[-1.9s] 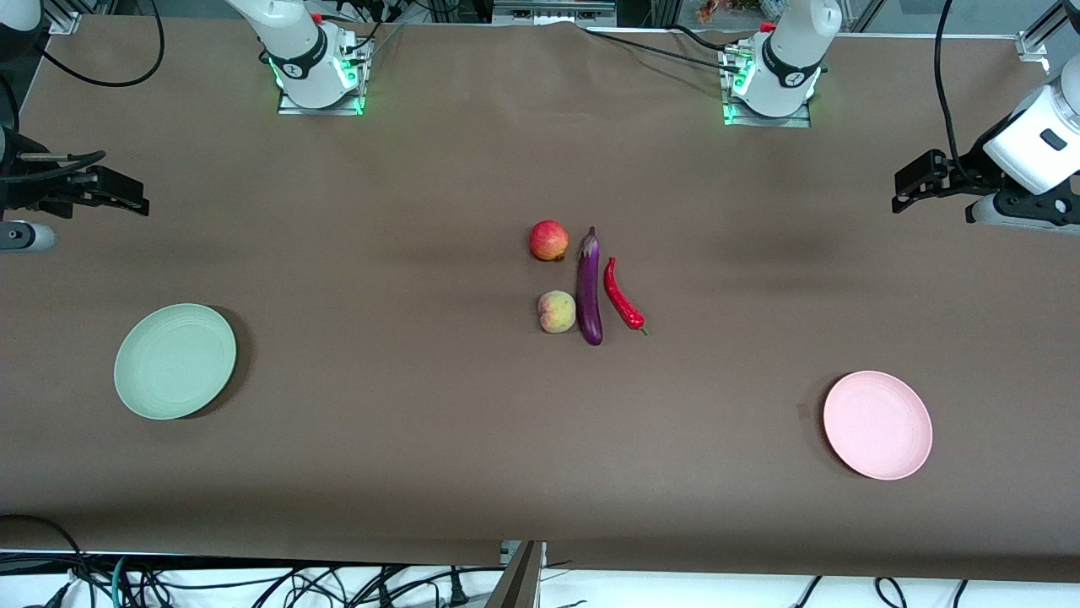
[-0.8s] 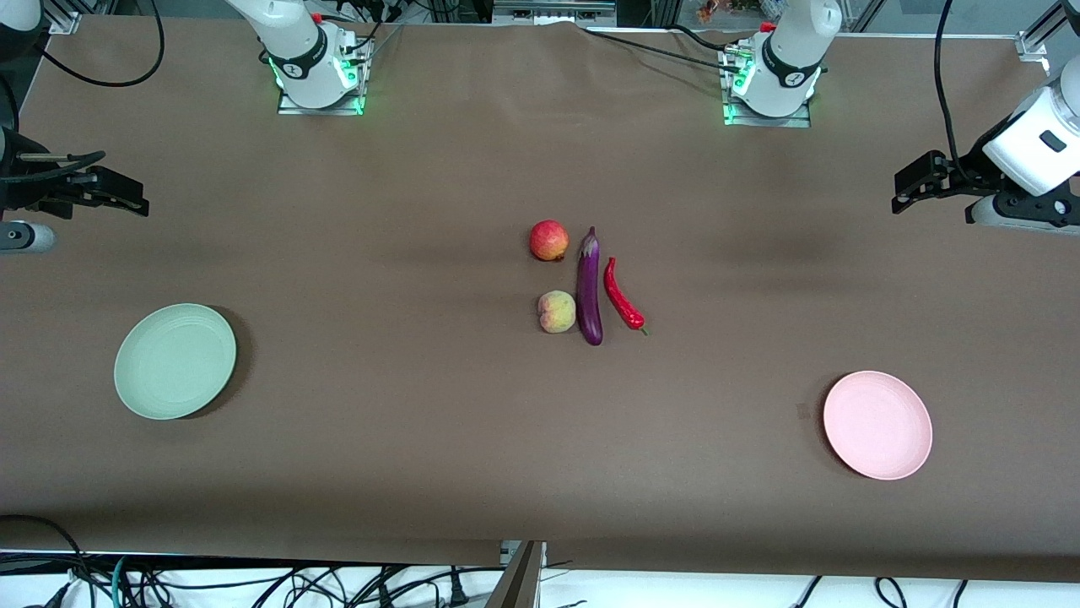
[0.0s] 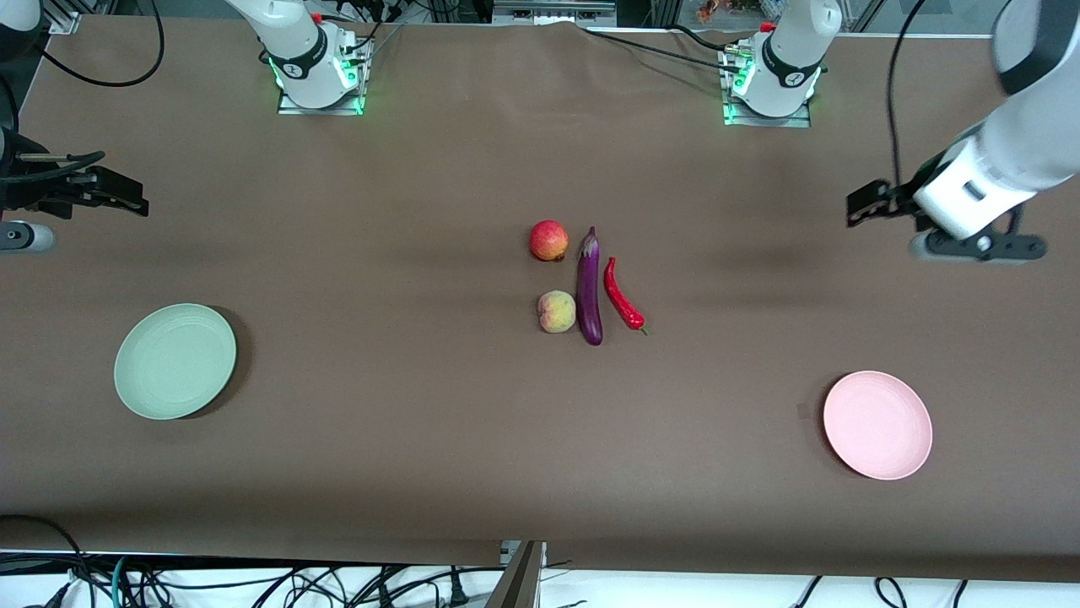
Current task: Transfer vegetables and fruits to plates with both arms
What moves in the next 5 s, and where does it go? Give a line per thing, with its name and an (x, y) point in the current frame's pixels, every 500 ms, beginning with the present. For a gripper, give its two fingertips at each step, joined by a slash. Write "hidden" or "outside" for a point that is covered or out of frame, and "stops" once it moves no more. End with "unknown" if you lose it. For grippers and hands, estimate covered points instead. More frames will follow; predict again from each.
red chili pepper: (623, 297) (623, 297) (623, 297) (623, 297) (623, 297) (637, 294) (714, 306) (825, 341) hidden (847, 409) (847, 408)
robot's left gripper: (852, 220)/(915, 224) (758, 283)/(811, 269) (669, 310)/(714, 290) (620, 318)/(661, 300) (615, 313)/(643, 301) (625, 309)/(635, 305) (708, 326)/(720, 322) (815, 355)/(828, 355) (881, 404)/(895, 410) (850, 411)/(867, 421) (853, 404)/(902, 429)
robot's right gripper: (72, 212)/(142, 210) (86, 222)/(154, 219) (173, 267)/(233, 258) (310, 289)/(364, 289) (427, 275)/(477, 281) (498, 255)/(546, 259) (522, 252)/(566, 254) (523, 250)/(566, 252) (525, 249)/(568, 250) (530, 251)/(564, 252) (445, 289)/(482, 289)

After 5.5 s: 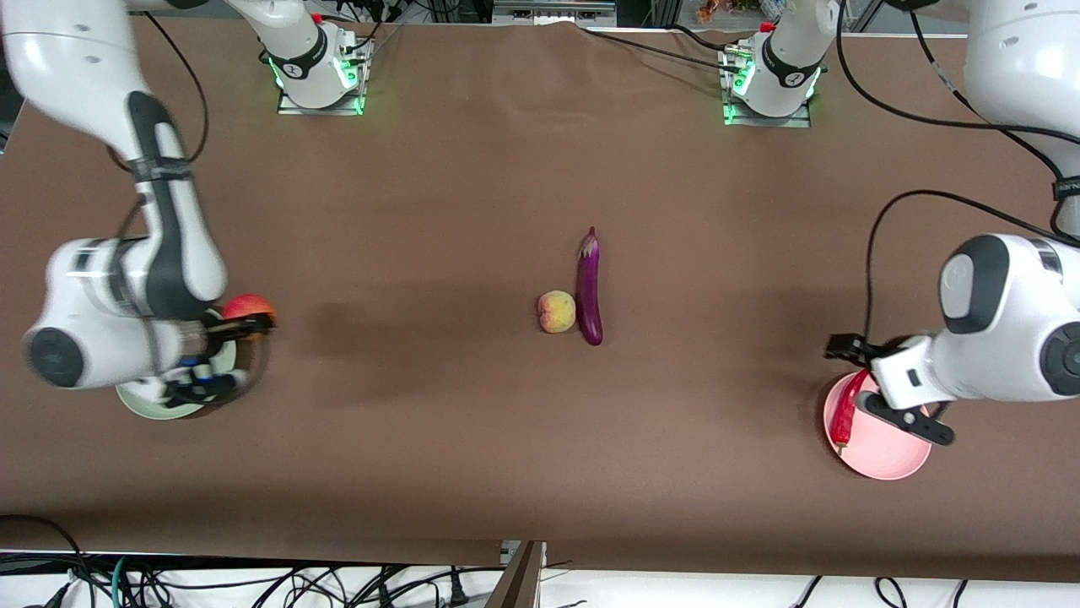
red pomegranate: (246, 316) (203, 334) (176, 345) stops
yellow-green peach: (557, 311) (557, 311) (557, 311) (557, 311) (557, 311) (557, 311) (557, 311) (557, 311) (557, 311) (557, 311) (537, 324)
purple eggplant: (589, 289) (589, 289) (589, 289) (589, 289) (590, 289) (673, 321) (769, 353) (896, 386) (912, 421) (891, 421) (894, 419)
robot's left gripper: (831, 353)/(879, 376) (706, 313)/(755, 326) (589, 280)/(634, 289) (567, 259)/(607, 271) (576, 275)/(603, 283) (632, 296)/(649, 299) (763, 325)/(783, 329) (902, 353)/(922, 364) (915, 400)/(930, 414) (894, 401)/(917, 423) (897, 370)/(942, 407)
robot's right gripper: (235, 334)/(271, 323) (170, 351)/(206, 336) (157, 362)/(191, 346) (159, 378)/(201, 358) (214, 381)/(257, 365) (300, 365)/(345, 359) (444, 340)/(490, 346) (516, 324)/(561, 331) (530, 316)/(574, 322) (533, 313)/(576, 317) (517, 334)/(553, 337)

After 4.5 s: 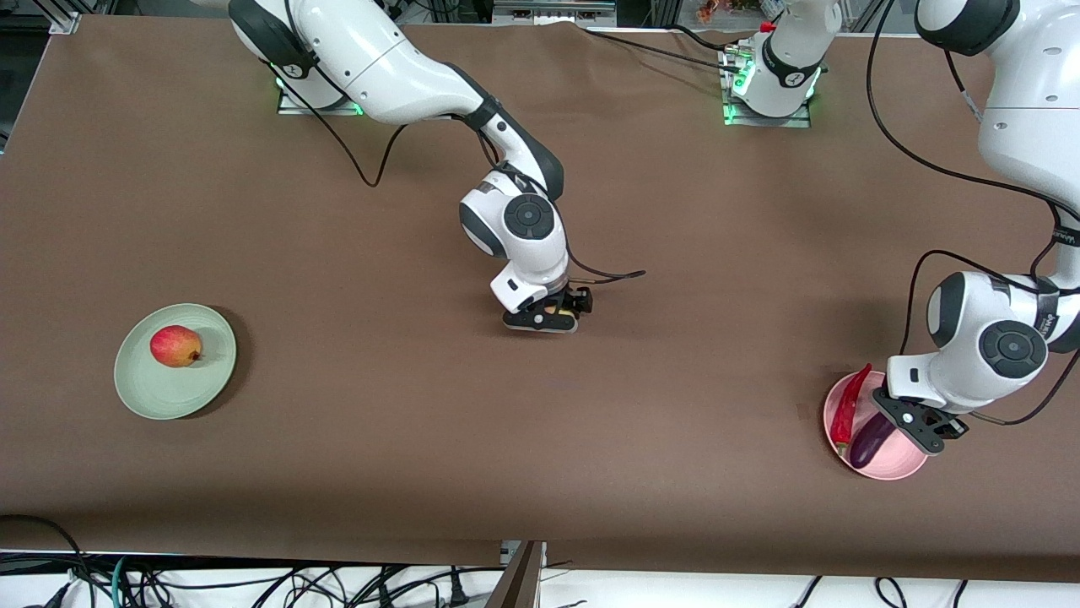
yellow-green peach: (557, 311) (537, 324) (362, 359) (248, 364) (197, 356) (201, 353) (205, 351) stops
robot's left gripper: (894, 401)/(917, 423) (897, 370)/(942, 407) (897, 308)/(957, 330) (917, 255)/(988, 270) (920, 214)/(986, 217) (904, 219)/(969, 223) stops
robot's right gripper: (533, 313)/(576, 317) (517, 334)/(553, 337) (358, 362)/(398, 359) (171, 368)/(210, 355) (187, 358)/(223, 345) (196, 360)/(230, 347) (182, 367)/(225, 351) (175, 377)/(223, 358) (184, 325)/(242, 313) (148, 256)/(215, 248) (89, 209)/(162, 206)

